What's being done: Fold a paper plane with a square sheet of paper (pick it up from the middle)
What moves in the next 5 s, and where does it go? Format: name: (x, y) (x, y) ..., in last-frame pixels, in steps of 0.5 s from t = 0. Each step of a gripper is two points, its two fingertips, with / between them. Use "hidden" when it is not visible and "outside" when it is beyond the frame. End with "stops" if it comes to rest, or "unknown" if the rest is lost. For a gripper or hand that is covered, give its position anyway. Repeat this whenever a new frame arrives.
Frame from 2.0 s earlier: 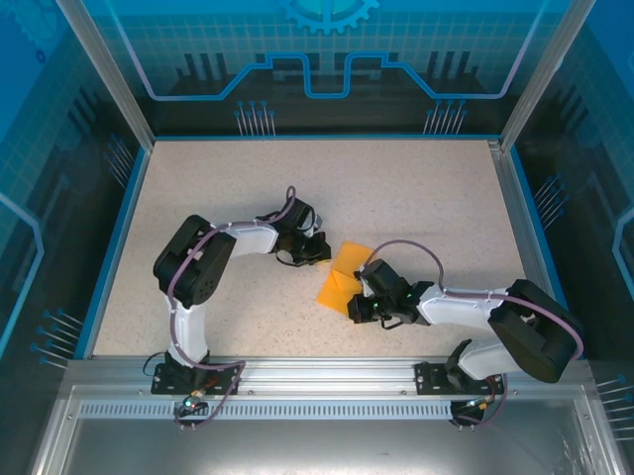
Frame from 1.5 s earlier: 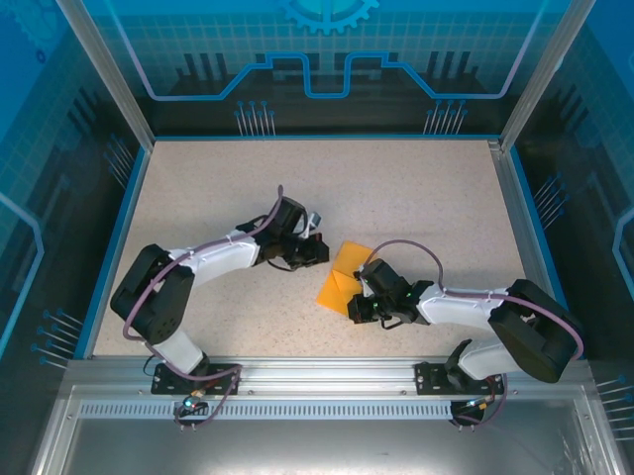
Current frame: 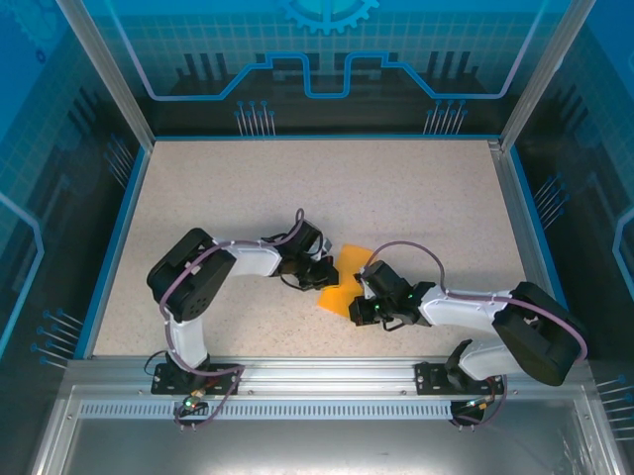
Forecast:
robot's left gripper: (337, 285)/(337, 285) (336, 278)/(336, 278) (337, 277)/(337, 277) (337, 278)/(337, 277) (336, 276)/(336, 276) (335, 274)/(335, 274) (332, 260)/(333, 260) (332, 258)/(338, 256) (337, 284)/(345, 283) stops
robot's right gripper: (352, 315)/(352, 315) (357, 319)/(357, 319) (360, 316)/(360, 316) (344, 299)/(344, 299) (346, 302)/(346, 302) (348, 308)/(348, 308) (347, 312)/(347, 312) (348, 312)/(354, 312) (363, 293)/(374, 296) (363, 294)/(373, 298) (359, 285)/(370, 290)

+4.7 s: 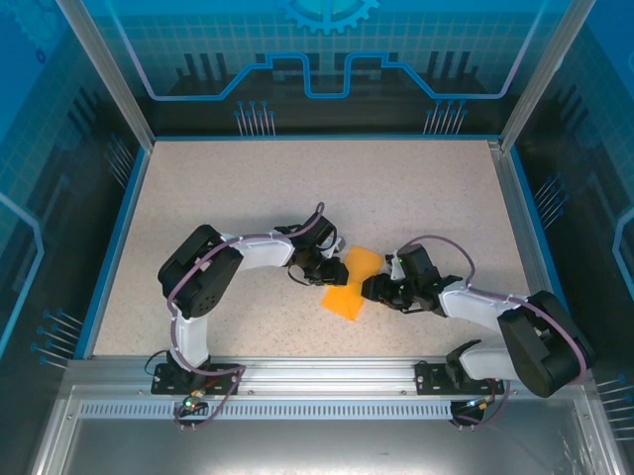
robot's right gripper: (362, 292)/(373, 296) (359, 282)/(370, 286) (363, 279)/(377, 284) (362, 279)/(376, 284) (363, 278)/(377, 284) (363, 270)/(378, 276) (364, 267)/(379, 274) (363, 269)/(378, 276) (360, 269)/(373, 276) (357, 278)/(369, 284) (357, 288)/(364, 291)

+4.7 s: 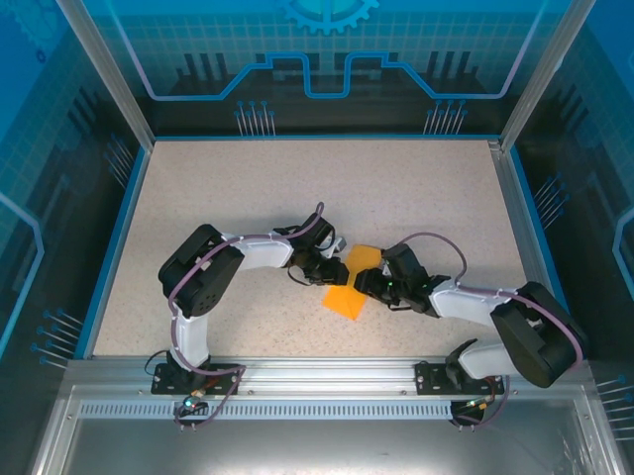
orange folded paper sheet: (354, 281) (352, 280) (355, 276) (365, 252) (369, 245) (370, 252) (355, 262) (330, 275) (318, 282) stops
robot's left gripper: (339, 285)/(345, 285) (339, 285)/(346, 285) (338, 284)/(348, 284) (320, 258)/(337, 258) (292, 256)/(316, 252) (264, 250)/(290, 241) (260, 257)/(286, 248) (245, 261)/(270, 248) (246, 267)/(270, 254) (283, 281)/(299, 277) (304, 291)/(314, 290)
robot's right gripper: (356, 283)/(367, 288) (356, 288)/(361, 290) (359, 286)/(359, 286) (369, 262)/(369, 262) (379, 245)/(379, 245) (381, 264)/(381, 264) (356, 270)/(356, 270) (317, 291)/(324, 288) (301, 293)/(319, 290) (344, 278)/(360, 280) (353, 280)/(368, 283)

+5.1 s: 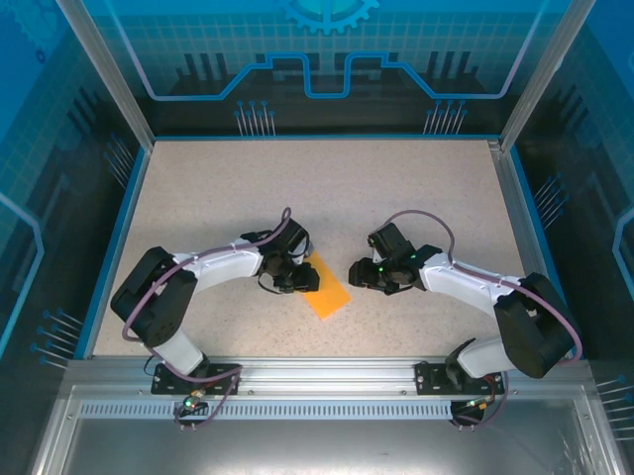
robot's left gripper: (307, 290)/(315, 290) (306, 292)/(312, 291) (305, 294)/(309, 294) (305, 294)/(309, 294) (305, 294)/(308, 294) (304, 293)/(308, 293) (298, 291)/(304, 291) (296, 294)/(299, 294) (300, 293)/(303, 292) stops
robot's right gripper: (353, 279)/(368, 282) (349, 281)/(363, 284) (340, 282)/(354, 286) (326, 283)/(341, 284) (326, 288)/(342, 288) (322, 289)/(338, 289) (320, 289)/(335, 290) (319, 289)/(334, 290) (310, 290)/(325, 292) (306, 296)/(319, 300) (307, 299)/(319, 304)

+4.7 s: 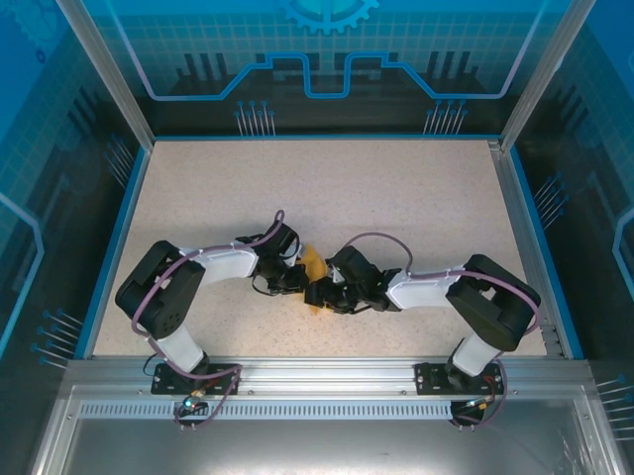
robot's right gripper: (305, 300)/(318, 304) (308, 294)/(320, 299) (317, 282)/(328, 288) (332, 286)/(341, 289) (342, 288)/(343, 288) (331, 288)/(331, 288) (317, 289)/(318, 289) (316, 290)/(317, 290) (314, 286)/(314, 287) stops

